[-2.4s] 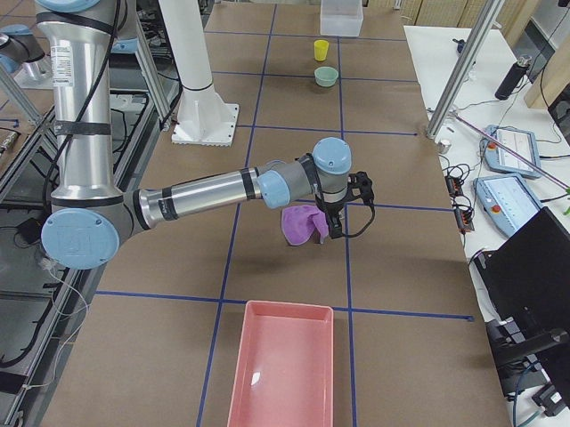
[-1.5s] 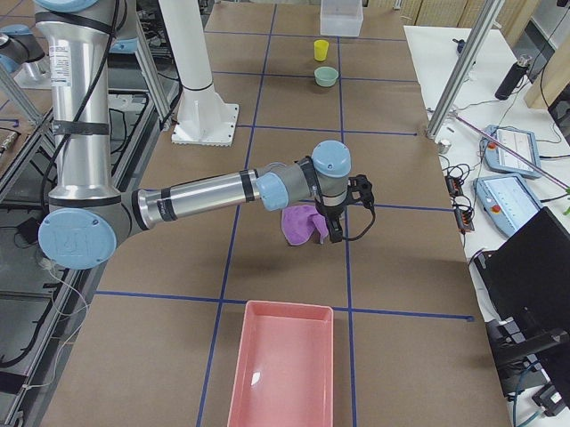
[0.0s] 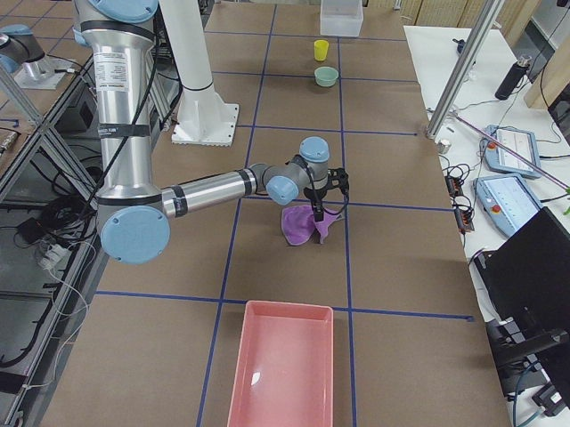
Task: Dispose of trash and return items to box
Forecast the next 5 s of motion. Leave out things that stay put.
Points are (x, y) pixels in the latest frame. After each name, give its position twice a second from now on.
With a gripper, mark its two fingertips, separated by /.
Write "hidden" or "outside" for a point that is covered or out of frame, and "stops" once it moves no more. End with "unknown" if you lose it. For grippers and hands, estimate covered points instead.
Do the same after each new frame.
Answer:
purple cloth: (307, 224) (307, 223) (317, 260) (314, 309) (271, 376) (276, 383) stops
robot's left gripper: outside/(307, 1) outside/(307, 1) outside/(310, 2) (319, 5)/(317, 12) (323, 9)/(321, 17) (328, 21)/(327, 29) (325, 33)/(323, 42) (321, 38)/(320, 47) (319, 43)/(318, 49) (318, 45)/(318, 45) (336, 7)/(336, 7)
robot's right gripper: (313, 202)/(318, 222) (315, 209)/(316, 212) (329, 214)/(330, 215) (325, 290)/(326, 291) (268, 363)/(268, 364) (264, 370)/(265, 376) (292, 332)/(299, 364) (309, 297)/(318, 332) (317, 272)/(325, 304) (332, 247)/(340, 276) (335, 237)/(342, 266)

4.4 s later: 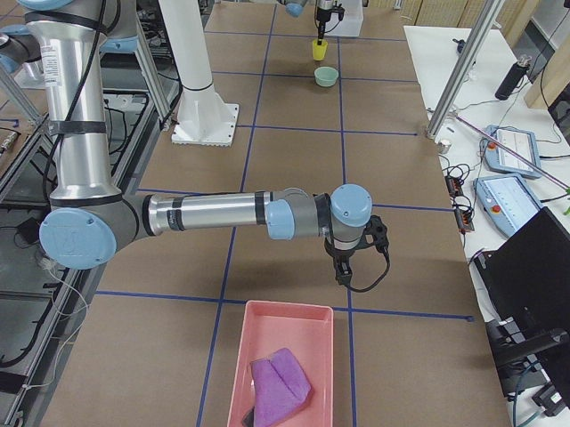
yellow cup: (319, 50) hidden hidden hidden (329, 2) (330, 5) (331, 8) (331, 8) (331, 8) hidden hidden
robot's left gripper: (317, 47)/(317, 47) (333, 13)/(333, 13) outside outside outside (327, 1)/(327, 1) outside/(332, 4) outside (342, 15)/(345, 21) (324, 54)/(325, 61) (319, 67)/(320, 74)
robot's right gripper: (331, 249)/(339, 279) (335, 238)/(342, 267) (334, 236)/(341, 264) (334, 237)/(340, 265) (333, 238)/(339, 266) (333, 240)/(338, 268) (332, 240)/(338, 268) (334, 237)/(339, 265) (334, 230)/(339, 257) (339, 203)/(343, 229) (337, 197)/(342, 223)

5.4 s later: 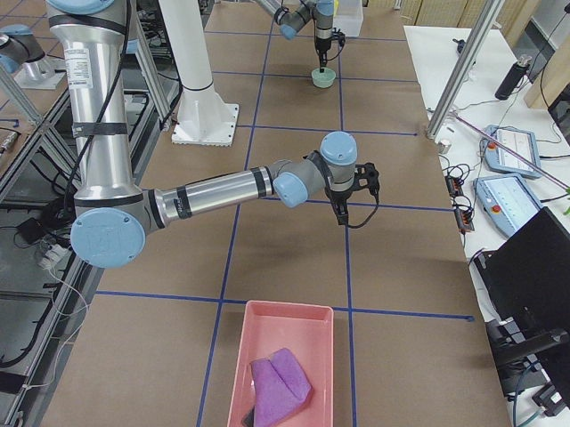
mint green bowl: (323, 77) (336, 52) (342, 24) (345, 4) (344, 9) (342, 15) stops
robot's left gripper: (319, 73)/(320, 75) (330, 53)/(330, 53) (341, 8)/(341, 8) (340, 2)/(340, 2) (339, 4)/(340, 7) outside outside/(333, 4) (325, 6)/(324, 14) (322, 8)/(321, 16) stops
robot's right gripper: (336, 196)/(341, 221) (336, 197)/(341, 222) (336, 198)/(341, 223) (336, 200)/(342, 224) (336, 198)/(341, 222) (331, 196)/(336, 221) (328, 201)/(334, 226) (327, 203)/(333, 229) (330, 200)/(335, 228) (325, 195)/(330, 223) (324, 194)/(329, 222)

